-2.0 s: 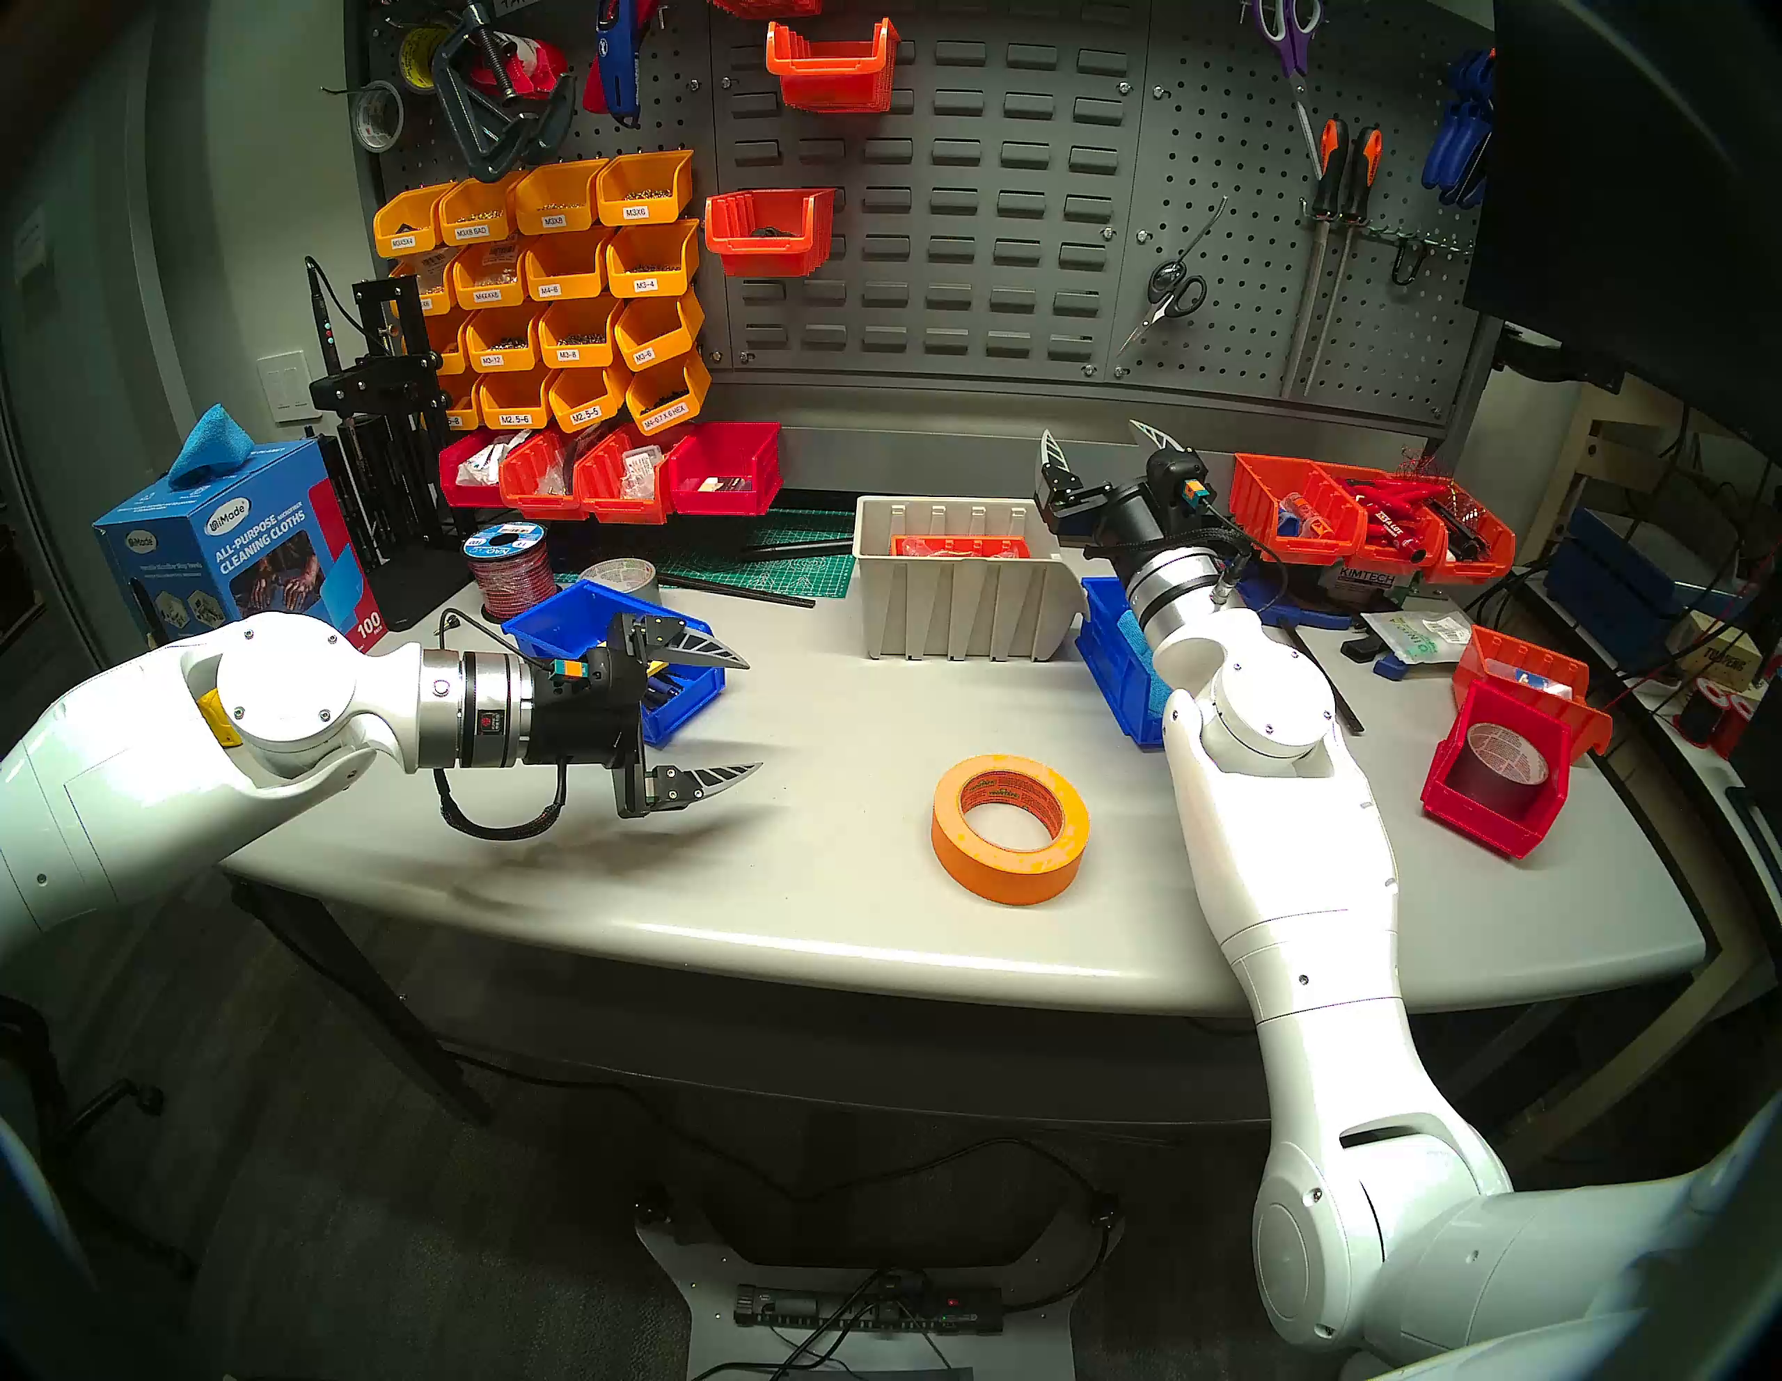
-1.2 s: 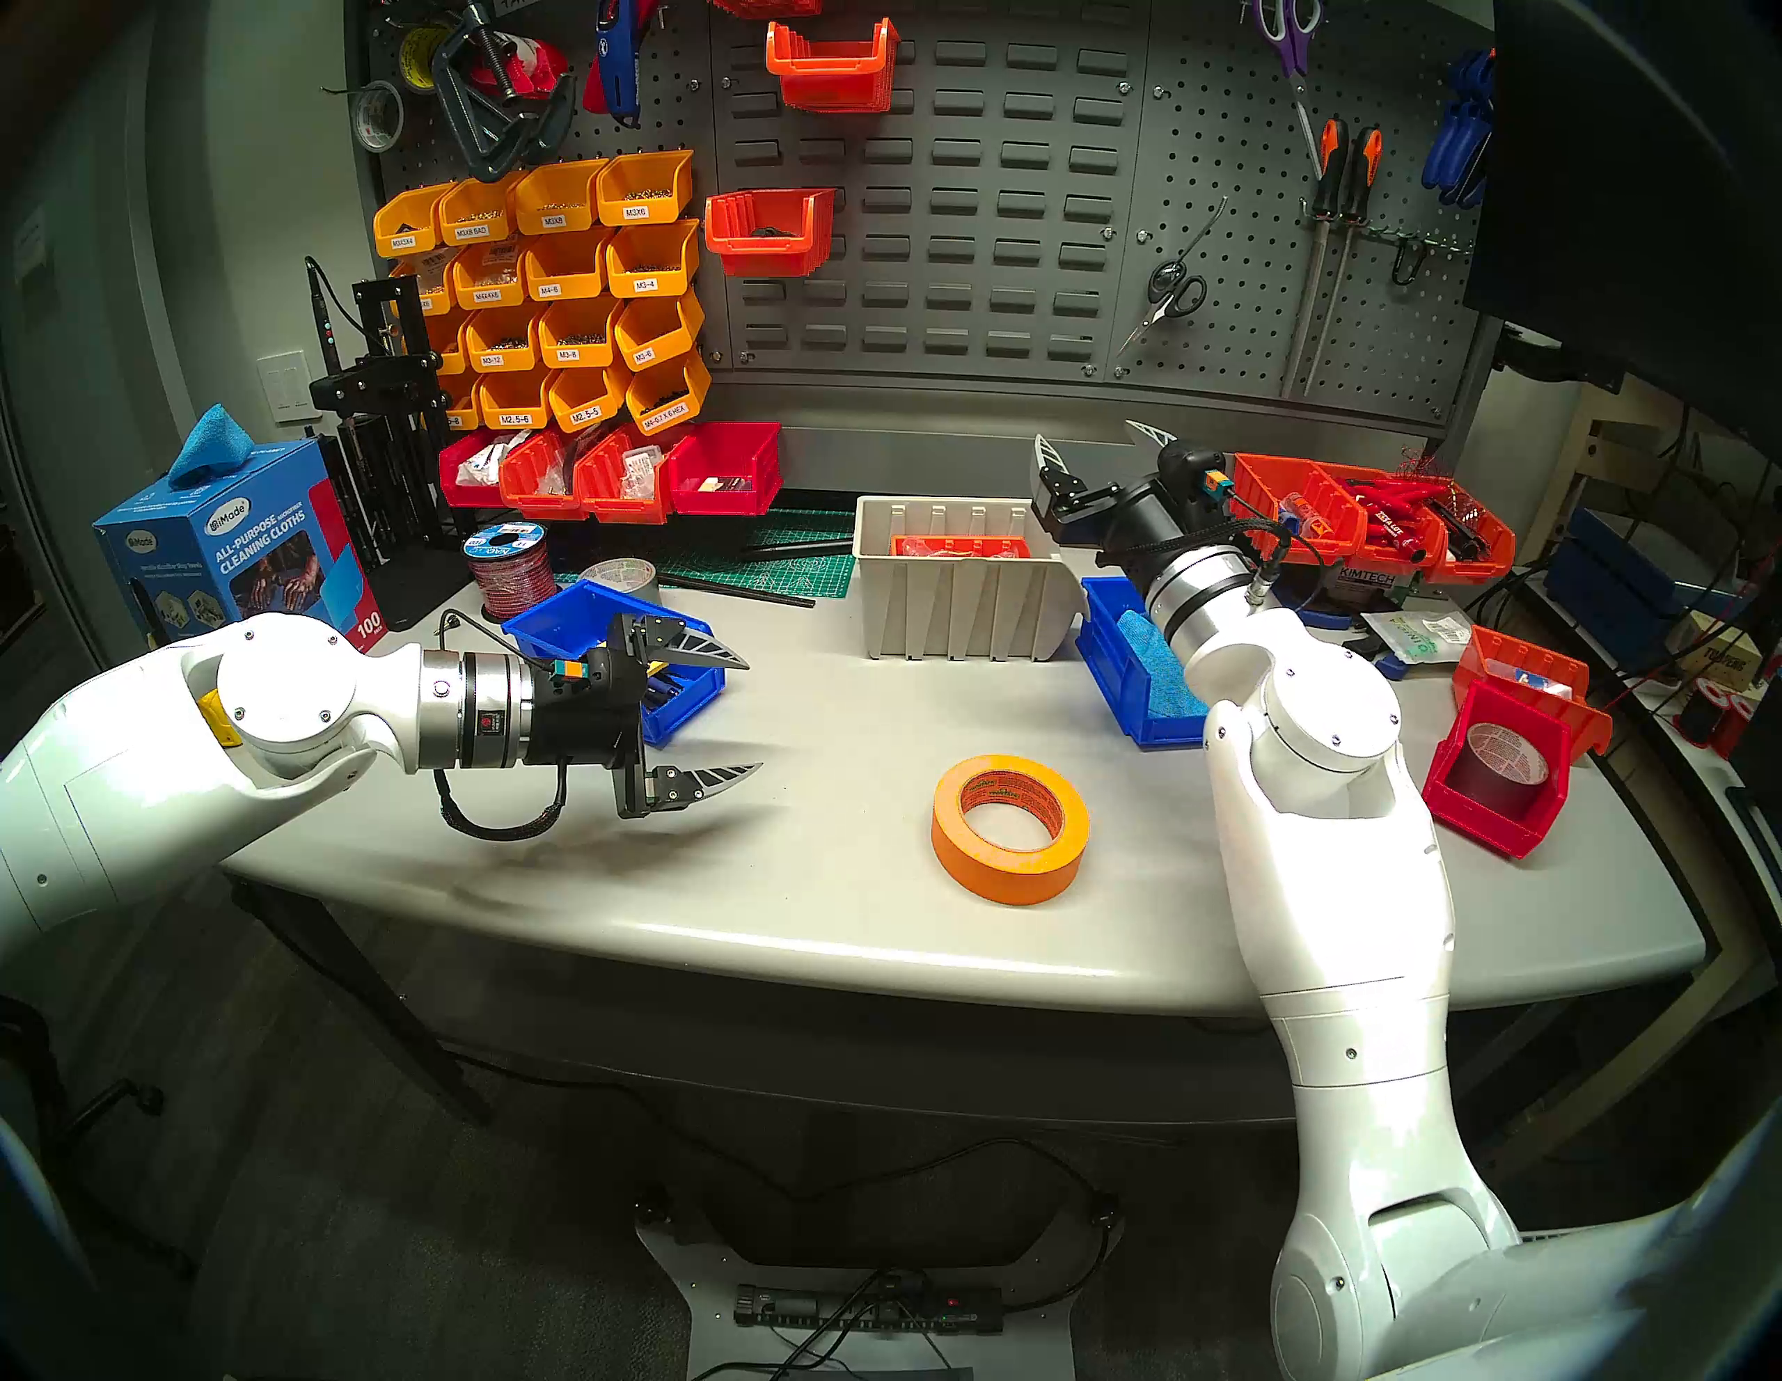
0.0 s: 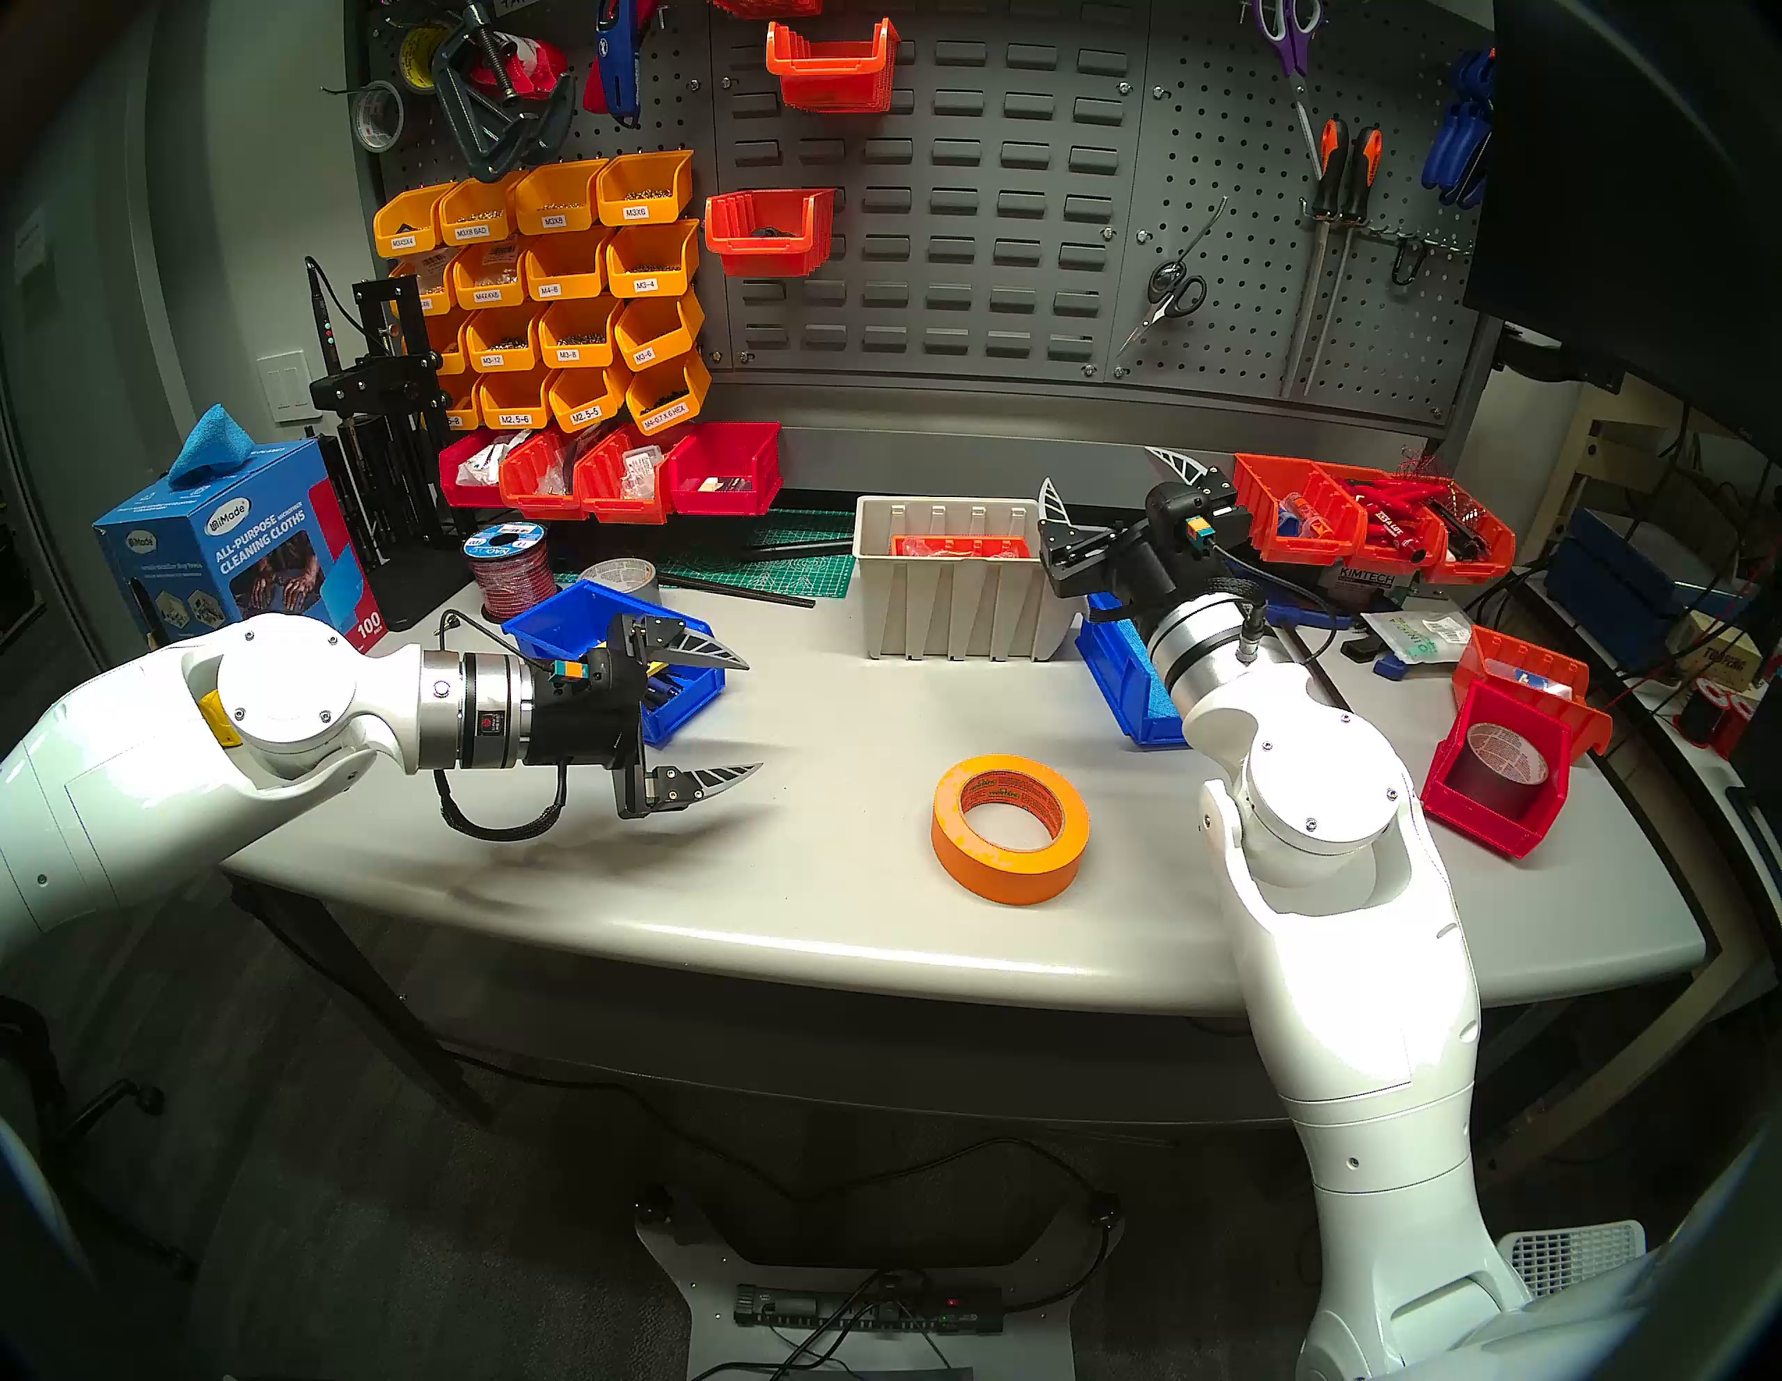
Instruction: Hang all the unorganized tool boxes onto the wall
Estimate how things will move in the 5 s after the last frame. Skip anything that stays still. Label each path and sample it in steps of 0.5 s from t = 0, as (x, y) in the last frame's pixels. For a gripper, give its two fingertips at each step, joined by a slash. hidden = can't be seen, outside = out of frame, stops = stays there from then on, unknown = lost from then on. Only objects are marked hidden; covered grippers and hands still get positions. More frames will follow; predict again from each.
robot's right gripper: (1168, 481)/(1072, 511) (1169, 491)/(1074, 520) (1177, 481)/(1083, 515) (1198, 543)/(1106, 578) (1201, 596)/(1110, 630) (1186, 633)/(1097, 665) (1162, 660)/(1075, 691) (1256, 564)/(1158, 598) (1260, 429)/(1153, 459) (1217, 461)/(1120, 483) (1175, 437)/(1085, 465)

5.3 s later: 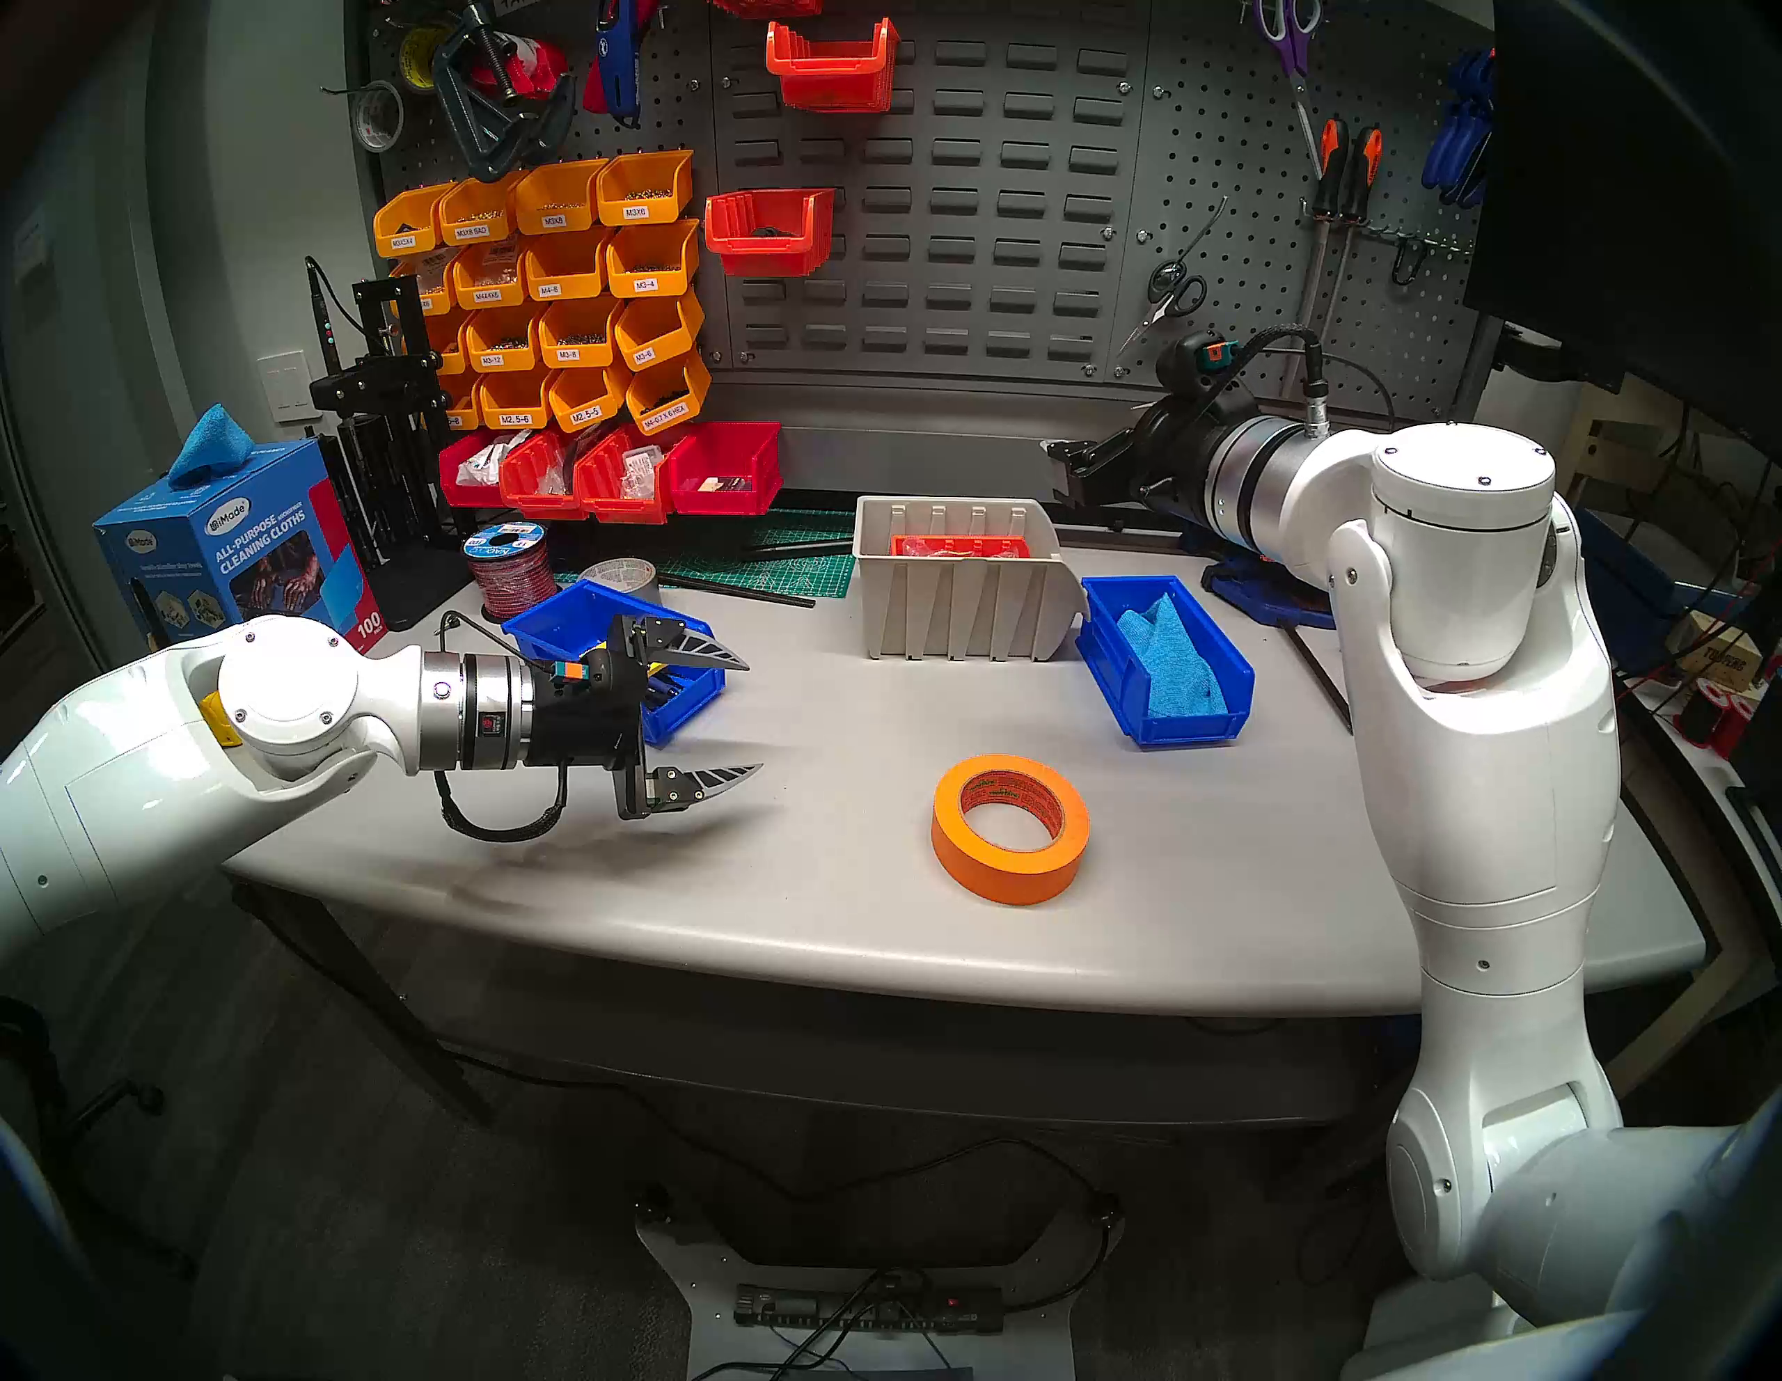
robot's right gripper: (1166, 416)/(1078, 449) (1156, 406)/(1067, 441) (1136, 469)/(1047, 515) (1114, 570)/(1032, 626) (1119, 687)/(1044, 744) (1130, 781)/(1059, 833) (1140, 748)/(1067, 796) (1101, 729)/(1026, 778) (1084, 729)/(1010, 772) (1074, 748)/(999, 789) (1104, 772)/(1028, 811)

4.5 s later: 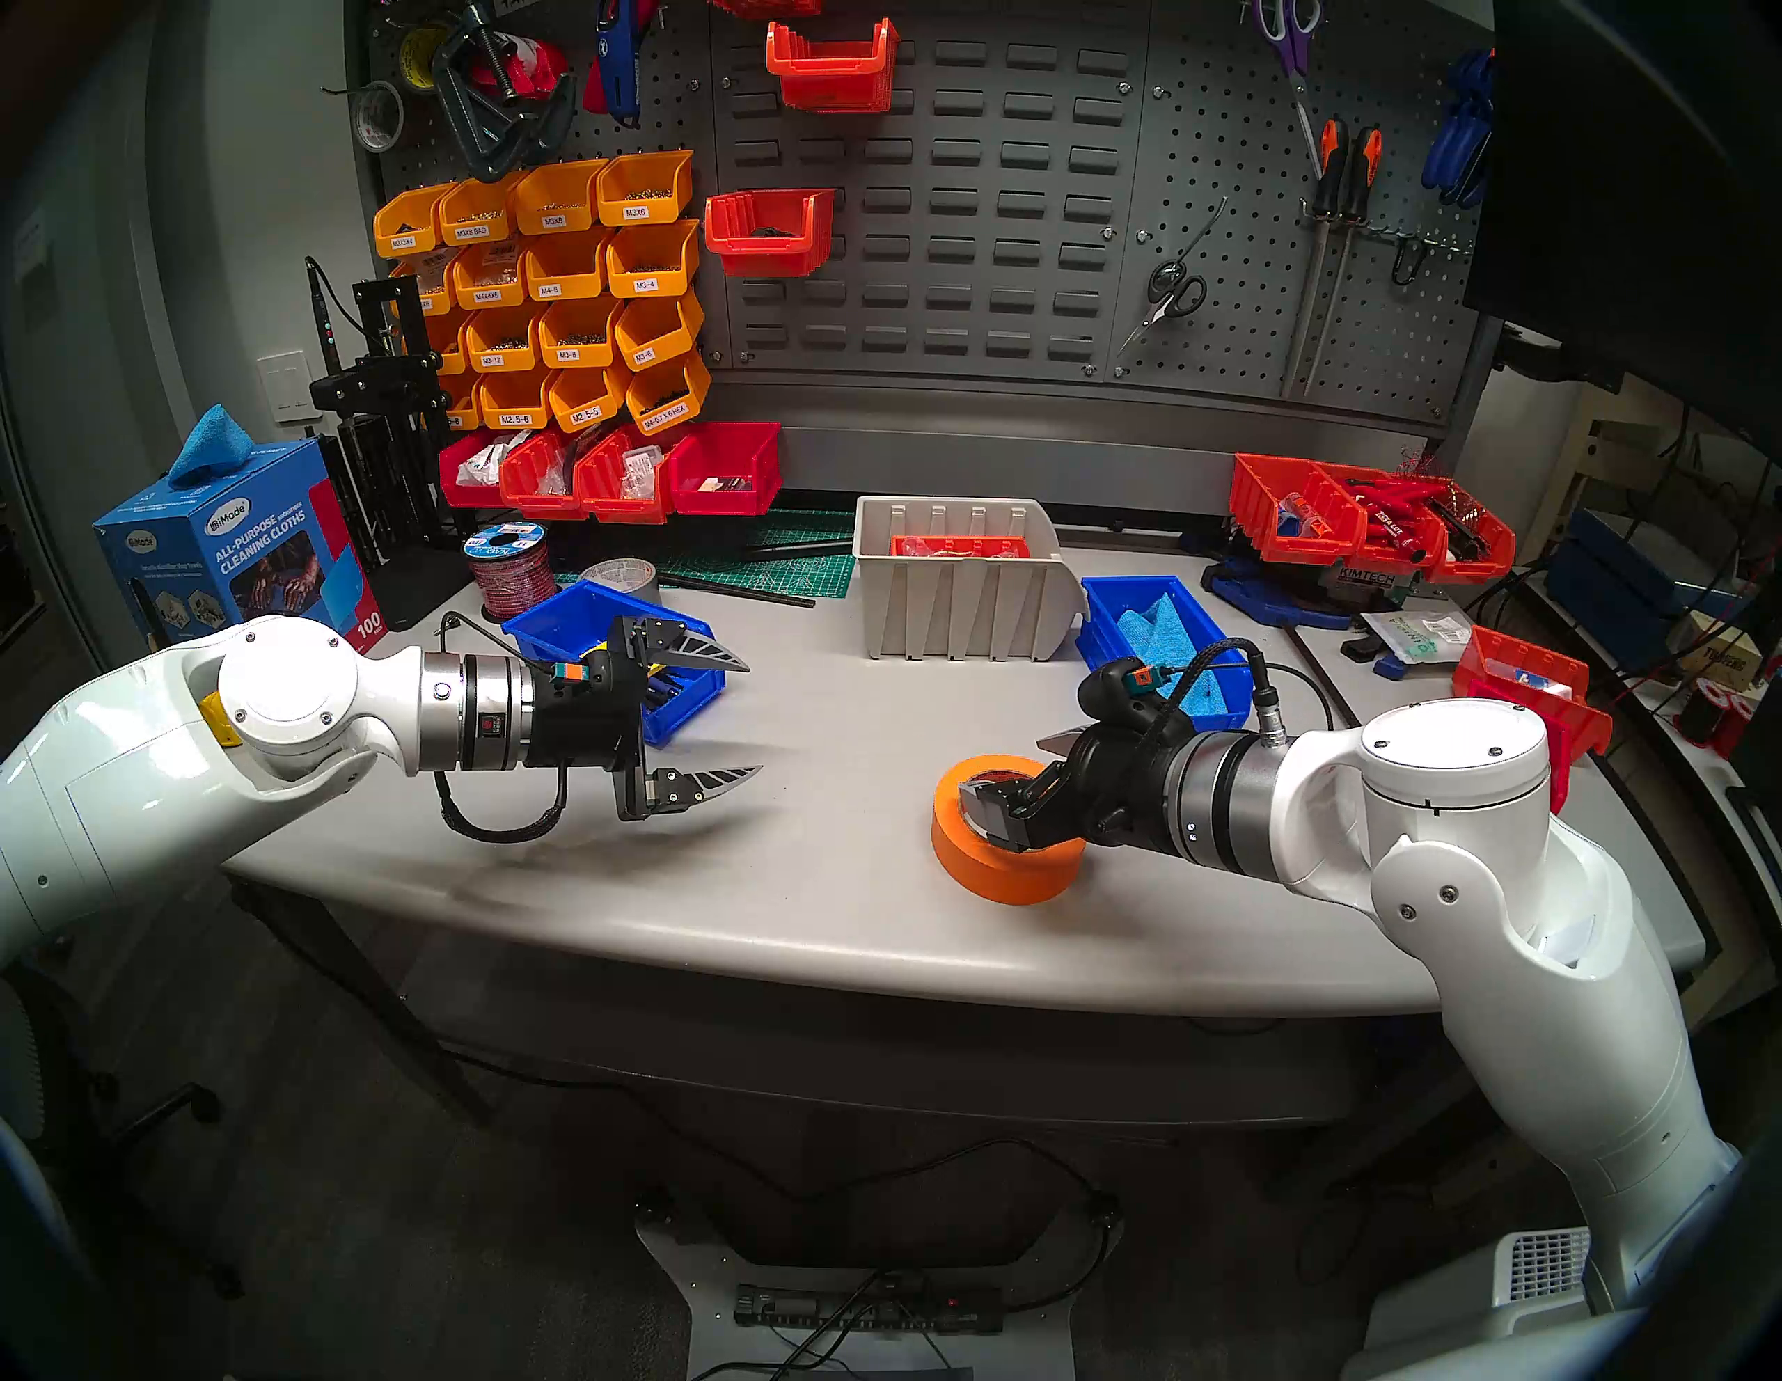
orange tape roll: (1011, 827) (1011, 827) (1026, 802) (1040, 777) (1055, 752) (1130, 708) (1203, 674) (1228, 646) (1230, 633) (1233, 621) (1231, 594)
robot's right gripper: (1074, 748)/(999, 789) (1104, 772)/(1028, 811) (1093, 803)/(1089, 805) (1098, 762)/(1094, 765) (1145, 704)/(1142, 705) (1211, 658)/(1208, 660) (1289, 629)/(1286, 631) (1312, 603)/(1309, 604) (1294, 607)/(1292, 609) (1305, 589)/(1302, 590) (1310, 542)/(1308, 544)

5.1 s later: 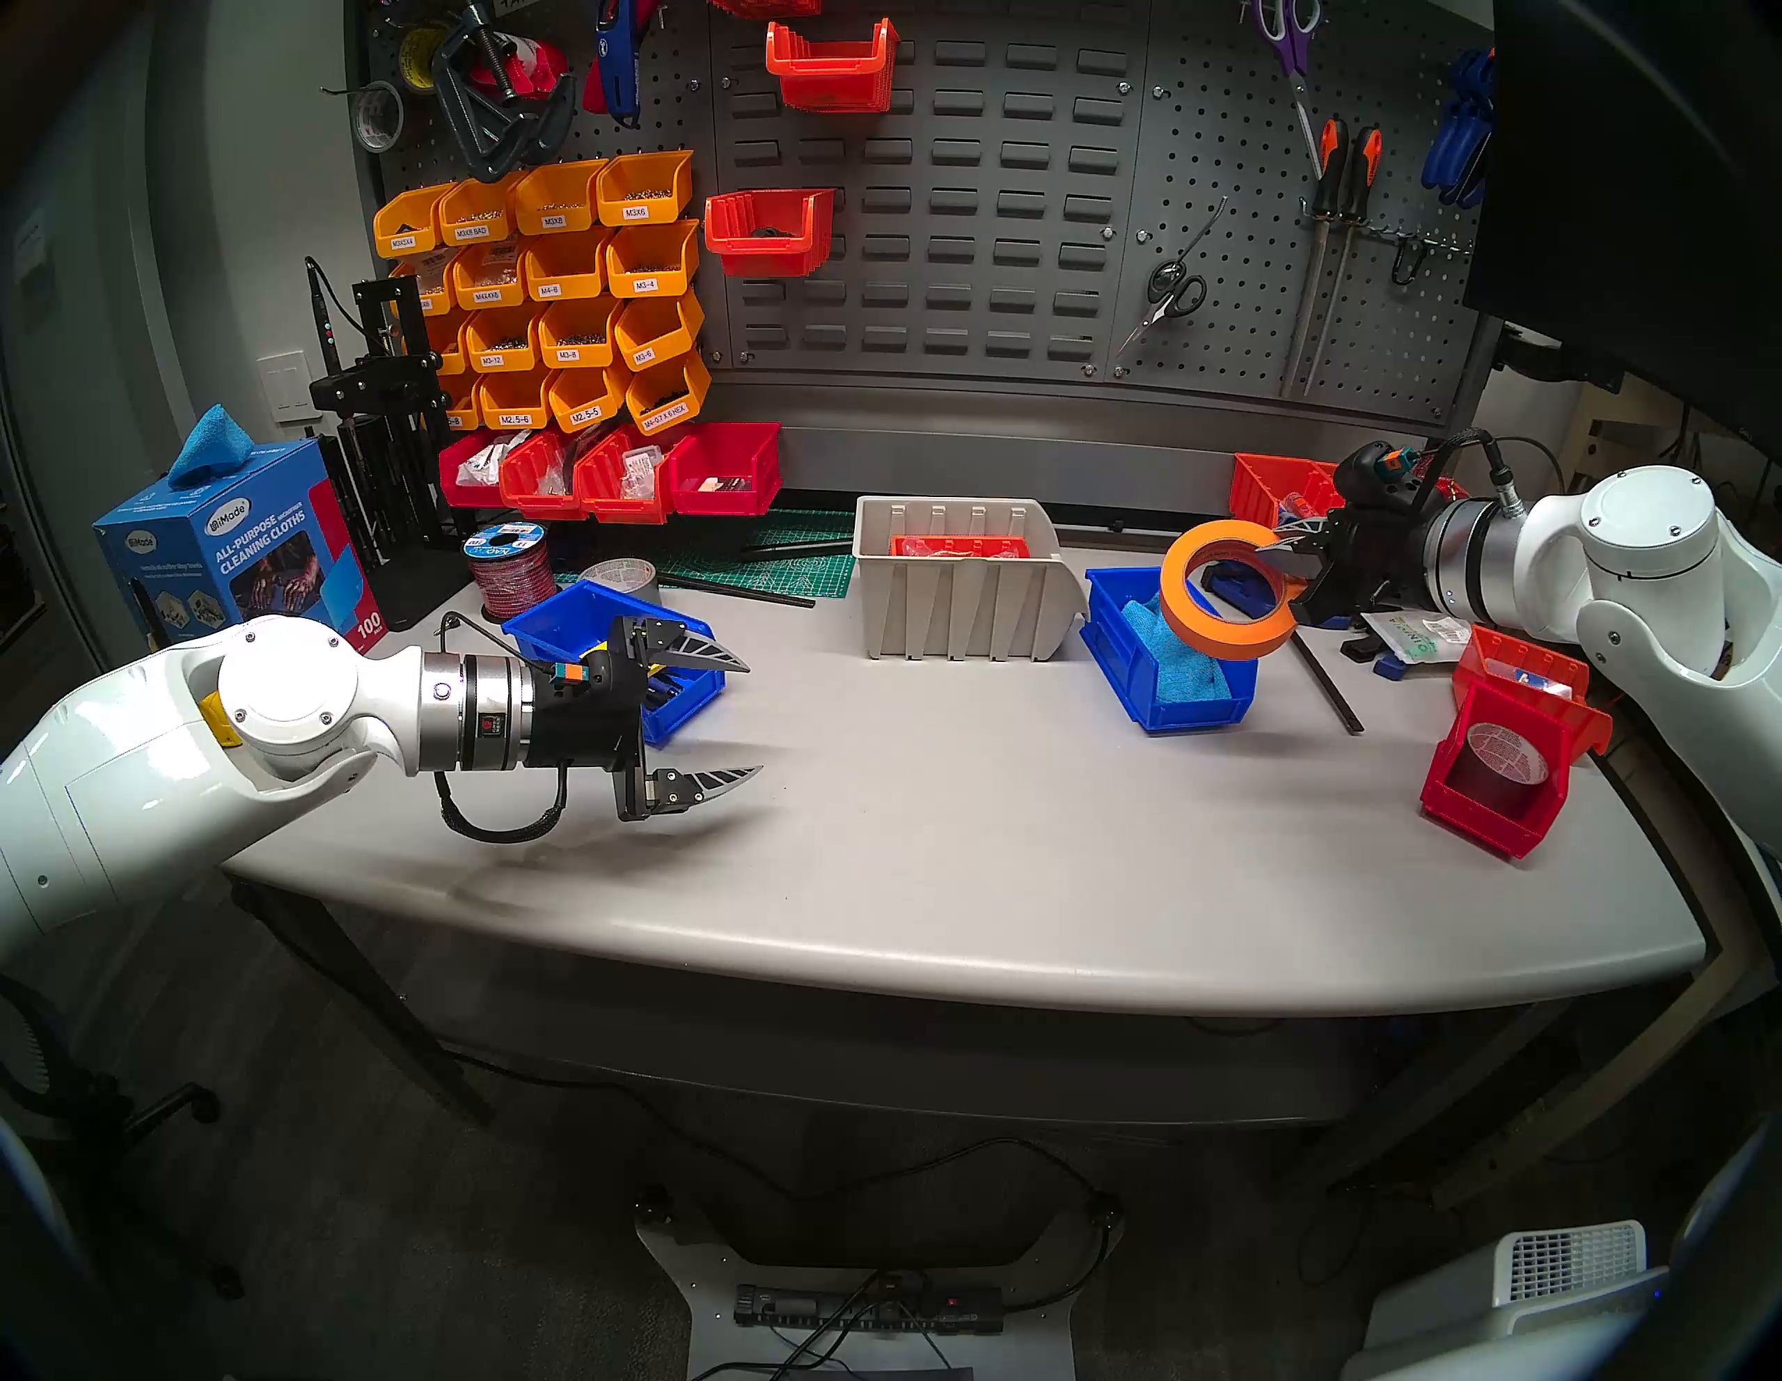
orange tape roll: (1231, 587) (1264, 554) (1232, 552) (1207, 566) (1185, 591) (1164, 615) stops
robot's right gripper: (1307, 545)/(1305, 547) (1335, 514)/(1332, 516) (1300, 510)/(1298, 512) (1266, 501)/(1264, 503) (1220, 546)/(1218, 548) (1224, 515)/(1187, 576) (1221, 494)/(1182, 557) (1208, 516)/(1157, 586) (1214, 563)/(1154, 629) (1208, 609)/(1143, 669) (1204, 626)/(1134, 680)

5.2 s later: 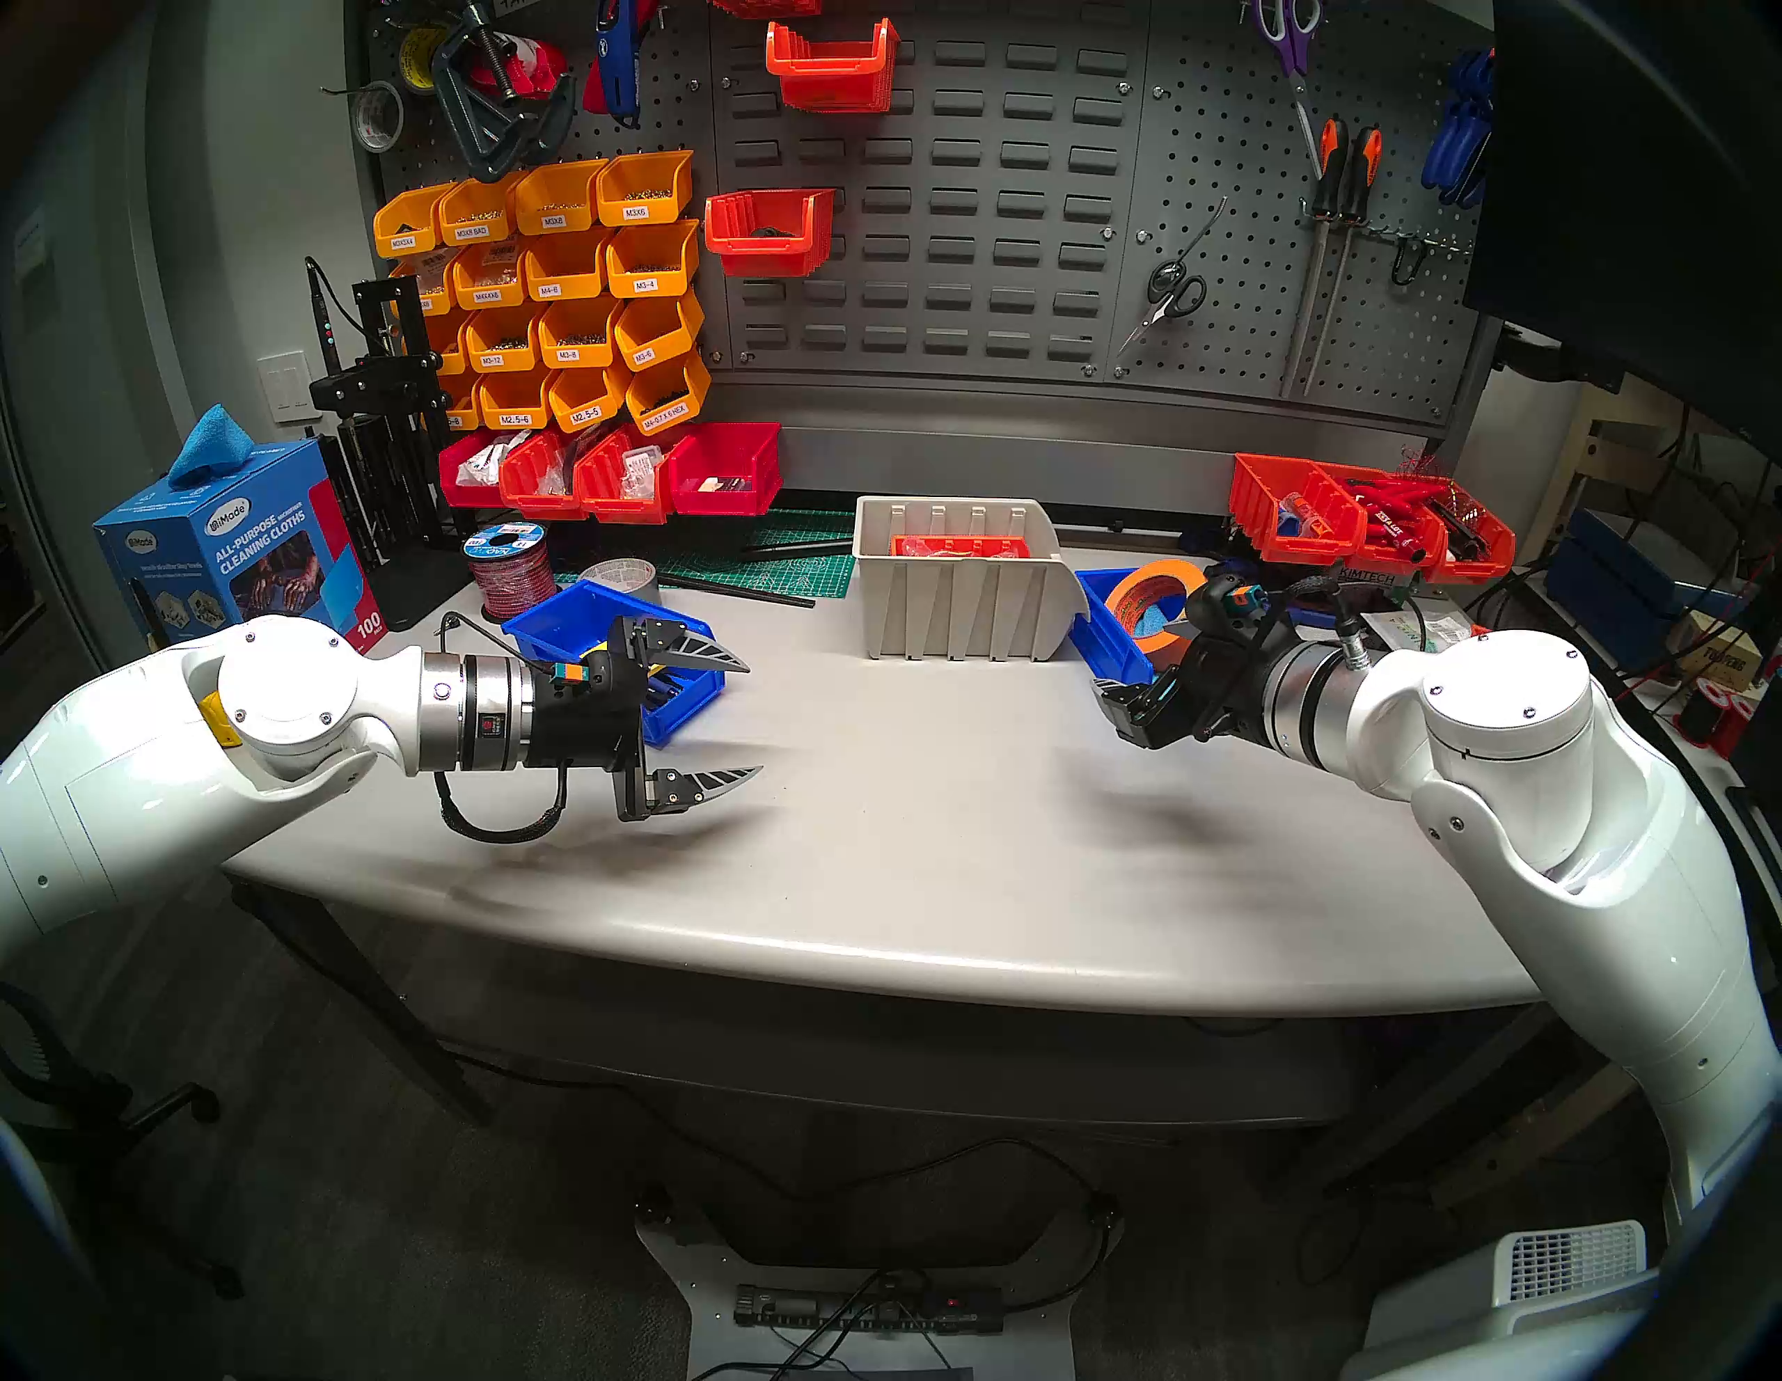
orange tape roll: (1164, 615) (1162, 614) (1160, 613) (1151, 612) (1117, 608) (1115, 601) (1133, 589) (1145, 580) (1161, 571) (1138, 592) (1129, 611)
blue bin with light blue cloth: (1158, 652) (1156, 651) (1154, 650) (1146, 647) (1109, 640) (1105, 635) (1118, 624) (1127, 612) (1139, 596) (1120, 624) (1119, 645)
large grey bin with red contents: (963, 579) (963, 579) (963, 579) (955, 579) (911, 577) stops
robot's right gripper: (1197, 636)/(1126, 688) (1186, 658)/(1116, 705) (1161, 662)/(1093, 709) (1160, 653)/(1093, 698) (1134, 666)/(1132, 667) (1154, 660)/(1152, 661) (1180, 633)/(1179, 635) (1200, 611)/(1198, 613) (1216, 577)/(1214, 578) (1180, 616)/(1179, 617) (1172, 675)/(1149, 691)

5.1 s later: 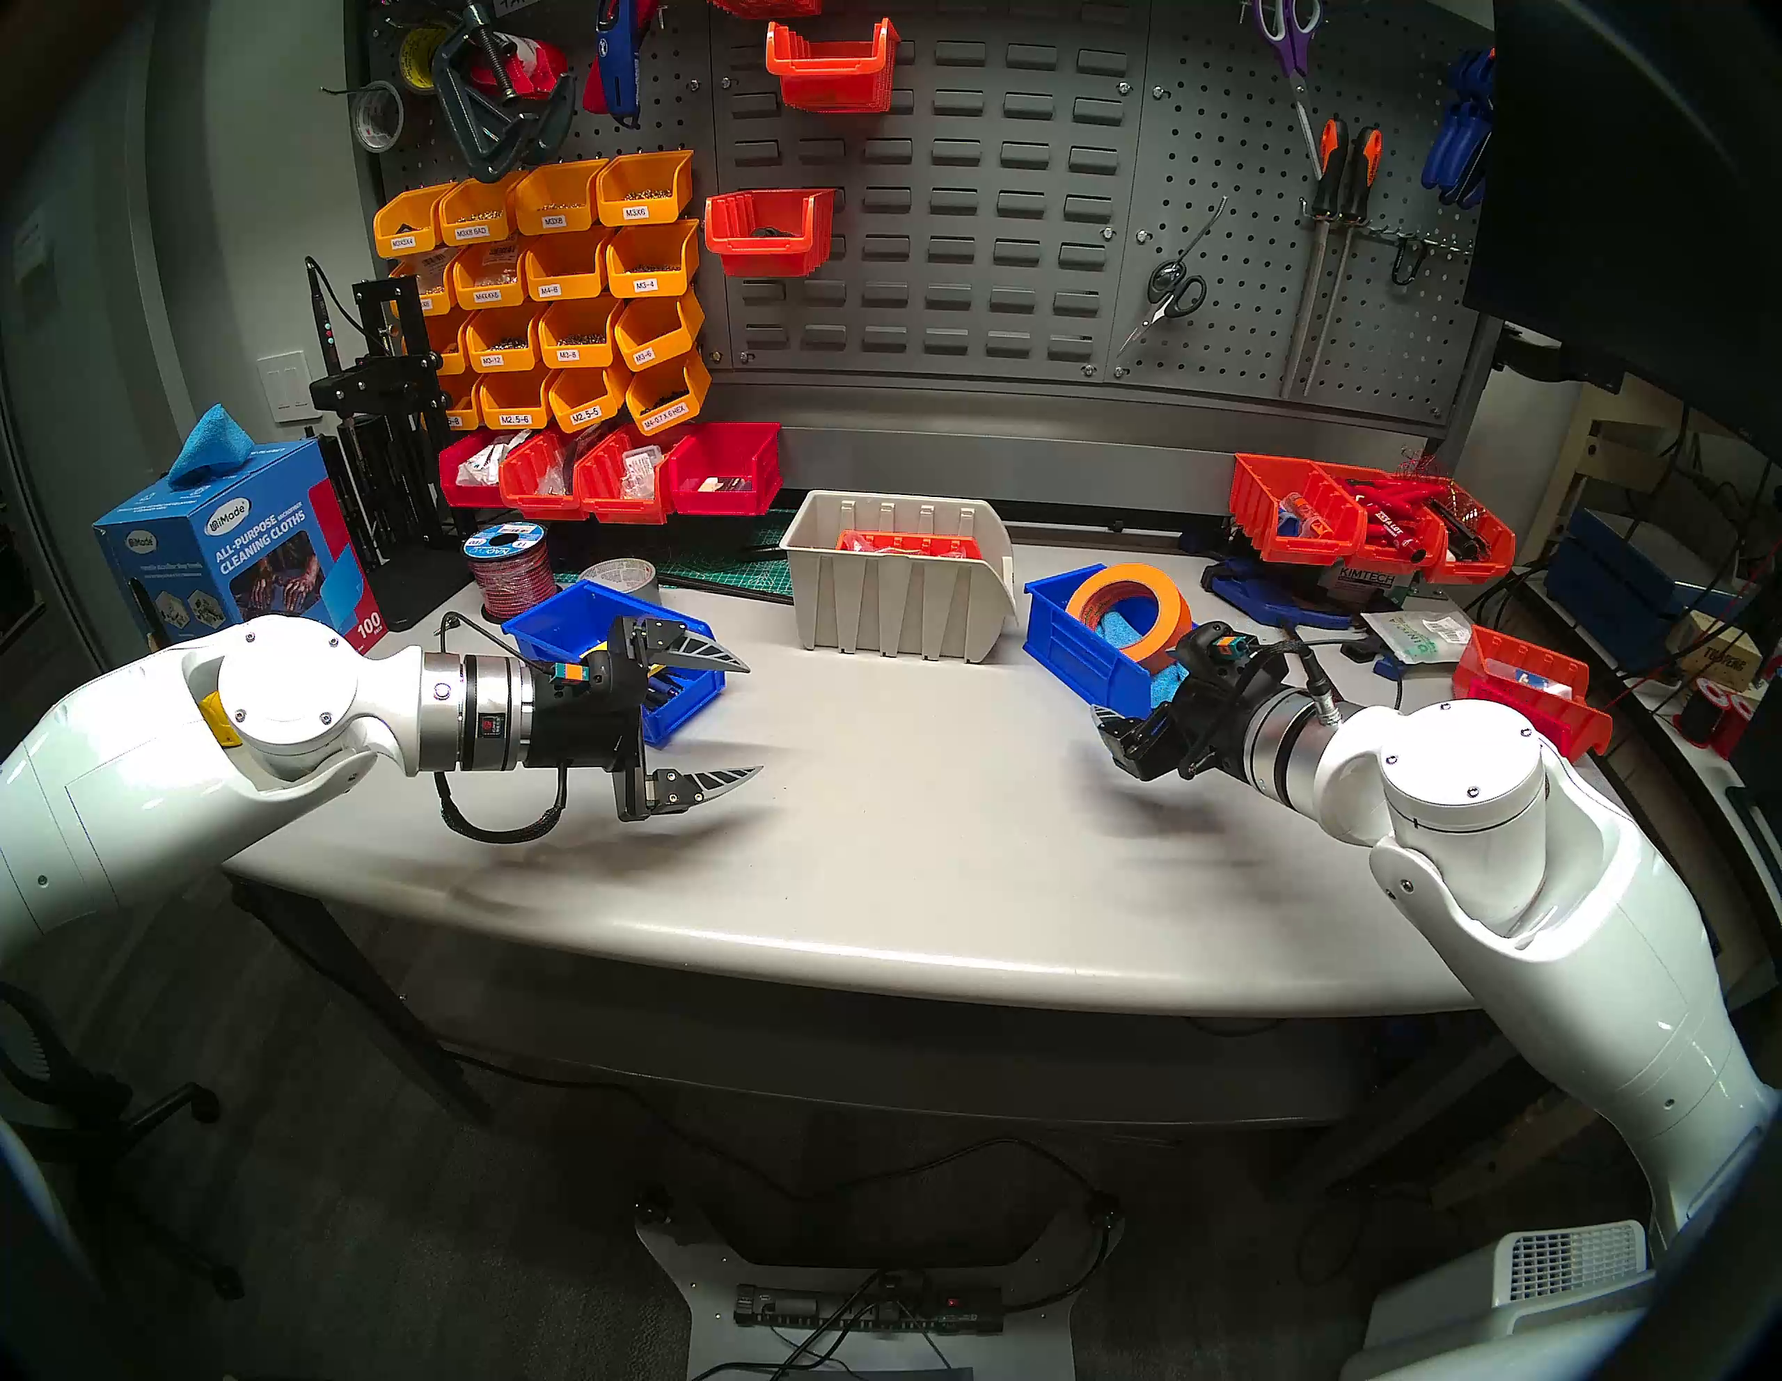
orange tape roll: (1128, 615) (1128, 615) (1128, 615) (1128, 615) (1128, 615) (1123, 611) (1124, 599) (1155, 573) (1164, 543) (1164, 512) (1157, 484)
blue bin with light blue cloth: (1119, 649) (1119, 649) (1119, 649) (1119, 649) (1119, 649) (1116, 644) (1117, 632) (1143, 604) (1153, 574) (1150, 540) (1143, 510)
robot's right gripper: (1188, 670)/(1132, 711) (1212, 671)/(1139, 725) (1203, 681)/(1133, 733) (1182, 677)/(1114, 729) (1178, 661)/(1111, 713) (1140, 680)/(1120, 695) (1139, 679)/(1137, 680) (1174, 654)/(1172, 656) (1180, 616)/(1178, 618) (1173, 581)/(1172, 583) (1157, 548)/(1155, 549)

